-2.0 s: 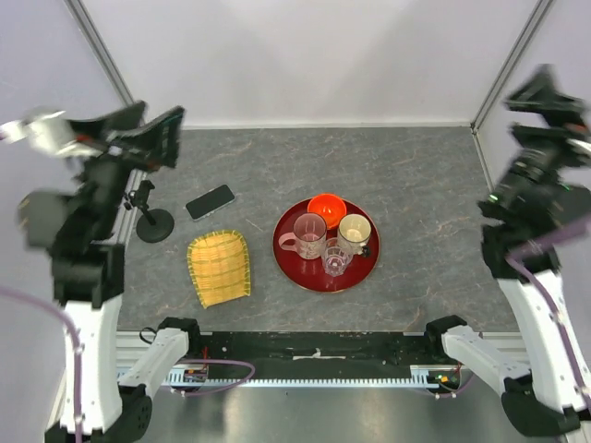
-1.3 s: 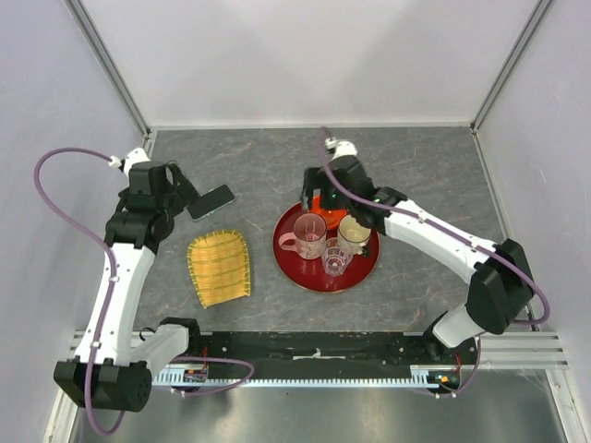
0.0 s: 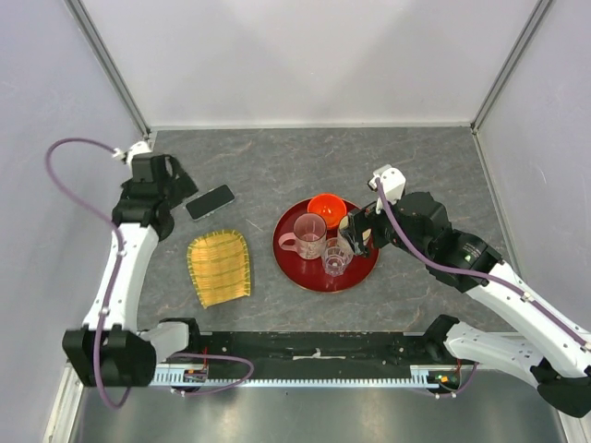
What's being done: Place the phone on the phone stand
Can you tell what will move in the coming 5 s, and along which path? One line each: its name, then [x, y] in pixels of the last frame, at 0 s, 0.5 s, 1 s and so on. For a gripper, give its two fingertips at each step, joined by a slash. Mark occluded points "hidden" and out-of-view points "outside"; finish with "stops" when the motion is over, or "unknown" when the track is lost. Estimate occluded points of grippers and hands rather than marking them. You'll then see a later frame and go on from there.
black phone stand: [150, 213] [150, 213] [150, 213] [150, 213] [150, 212] [163, 180] [265, 176] [266, 188] stops
robot's left gripper: [161, 201]/[187, 184] [138, 229]/[150, 209] [140, 220]/[152, 199] [140, 212]/[145, 204] [138, 210]/[138, 210] [153, 182]/[153, 182] [246, 168]/[246, 168] [250, 178]/[250, 178] [250, 179]/[250, 179] [244, 179]/[244, 179] [211, 161]/[237, 161]
robot's right gripper: [342, 230]/[371, 212] [343, 233]/[371, 215] [344, 233]/[373, 215] [344, 232]/[373, 215] [342, 233]/[370, 216] [337, 236]/[366, 218] [331, 233]/[359, 217] [328, 235]/[356, 220] stops

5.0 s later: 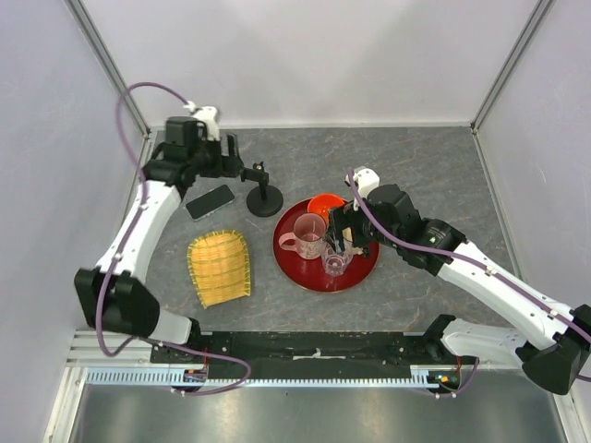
robot's left gripper: [215, 163]/[241, 164] [174, 172]/[189, 156] [175, 189]/[184, 171] [182, 198]/[189, 180] [193, 201]/[200, 185] [194, 206]/[208, 189] [204, 188]/[228, 187] [209, 201]/[234, 205] [206, 203]/[231, 207] [200, 202]/[225, 204] [207, 204]/[232, 205]

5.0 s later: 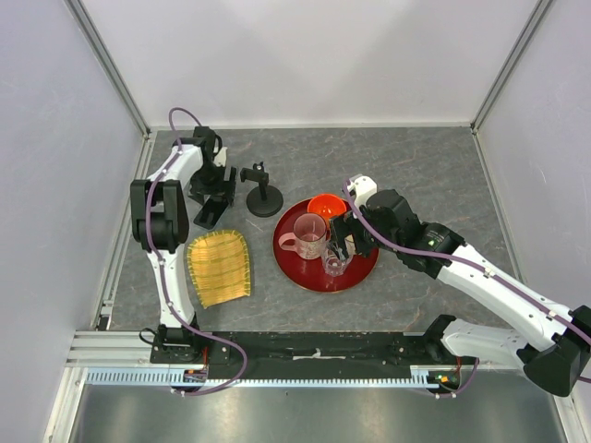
black smartphone: [213, 209] [213, 209] [213, 209] [212, 209] [212, 209] [212, 209] [208, 208] [206, 208] [209, 208] [207, 206] [196, 192]
robot's left gripper: [207, 204]/[232, 205] [203, 204]/[229, 208] [202, 206]/[227, 209] [204, 209]/[227, 209] [204, 209]/[227, 209] [201, 209]/[225, 209] [196, 212]/[219, 208] [196, 213]/[221, 211] [203, 213]/[221, 214] [201, 214]/[221, 213] [185, 193]/[206, 190]

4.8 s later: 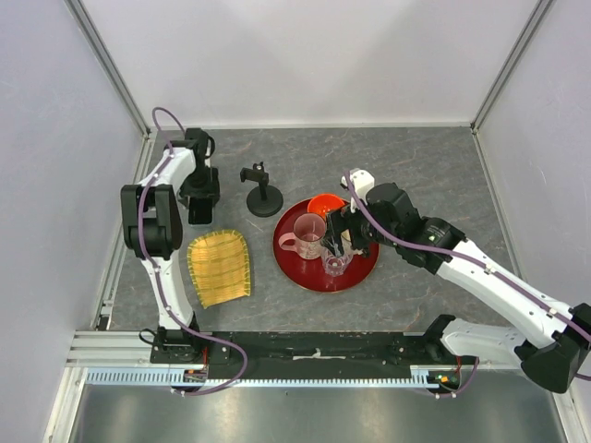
black smartphone: [200, 201] [188, 173] [209, 148] [242, 164] [259, 173] [268, 176] [284, 197] [298, 236] [307, 252] [308, 257] [302, 245]
robot's left gripper: [192, 207]/[212, 205] [179, 176]/[200, 169] [206, 156]/[220, 143] [249, 182]/[255, 166] [261, 194]/[263, 175] [264, 190]/[266, 172] [268, 171]/[273, 171] [293, 197]/[295, 217] [308, 241]/[306, 264] [308, 251]/[308, 253] [300, 246]/[300, 246]
robot's right gripper: [322, 242]/[348, 226] [312, 238]/[338, 223] [286, 228]/[311, 213] [257, 203]/[285, 188] [264, 188]/[279, 181] [273, 191]/[274, 190] [321, 183]/[323, 182] [314, 237]/[314, 235] [323, 254]/[323, 252] [324, 253]/[324, 251] [312, 247]/[325, 215]

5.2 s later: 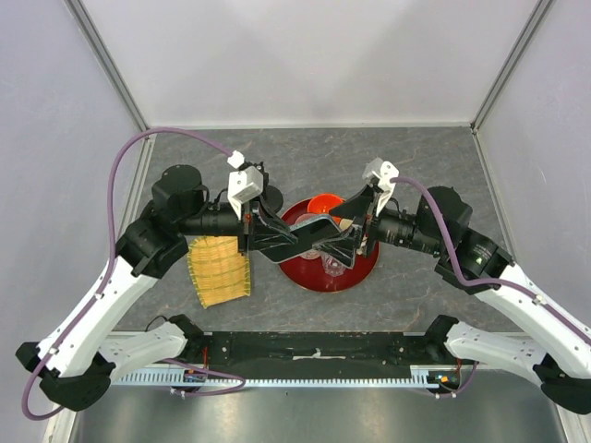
black smartphone: [300, 239] [309, 236] [307, 240] [303, 240] [310, 228] [318, 222] [321, 219] [307, 208] [288, 196] [272, 185] [260, 183]
robot's left gripper: [298, 236]/[298, 236] [305, 235]/[305, 235] [304, 238]/[304, 238] [303, 238]/[303, 238] [285, 193]/[298, 213] [218, 173]/[236, 170] [232, 176]/[240, 177] [237, 181]/[243, 182] [239, 175]/[246, 177] [244, 175]/[244, 175] [247, 179]/[247, 179]
robot's right gripper: [313, 242]/[328, 212] [312, 241]/[319, 215] [312, 243]/[313, 227] [311, 233]/[311, 229] [317, 220]/[318, 217] [341, 213]/[343, 210] [337, 215]/[340, 212] [302, 198]/[304, 196] [282, 191]/[284, 188] [271, 177]/[273, 174] [256, 177]/[257, 174]

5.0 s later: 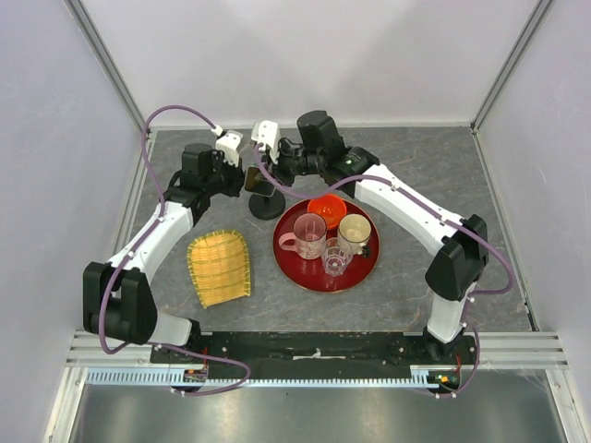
black smartphone: [260, 182] [255, 191] [254, 193] [252, 194] [252, 195] [246, 195] [244, 202] [248, 201] [249, 195] [246, 184] [243, 187]
black phone stand: [264, 194] [266, 196] [267, 199] [265, 200] [265, 200] [262, 203] [256, 213] [258, 211] [259, 205] [252, 197] [253, 196]
robot's left gripper: [247, 178]/[247, 178] [249, 181]/[249, 181] [250, 182]/[250, 182] [247, 183]/[247, 183] [251, 185]/[251, 185] [248, 191]/[248, 191] [250, 193]/[250, 193] [247, 190]/[247, 190] [239, 186]/[239, 186] [225, 179]/[225, 179] [224, 179]/[224, 179]
robot's right gripper: [257, 177]/[257, 173] [249, 192]/[249, 188] [248, 190]/[247, 187] [244, 189]/[244, 187] [248, 192]/[247, 189] [242, 195]/[240, 192] [240, 204]/[238, 201] [244, 201]/[243, 197] [245, 192]/[245, 189] [242, 179]/[243, 176] [240, 173]/[243, 171]

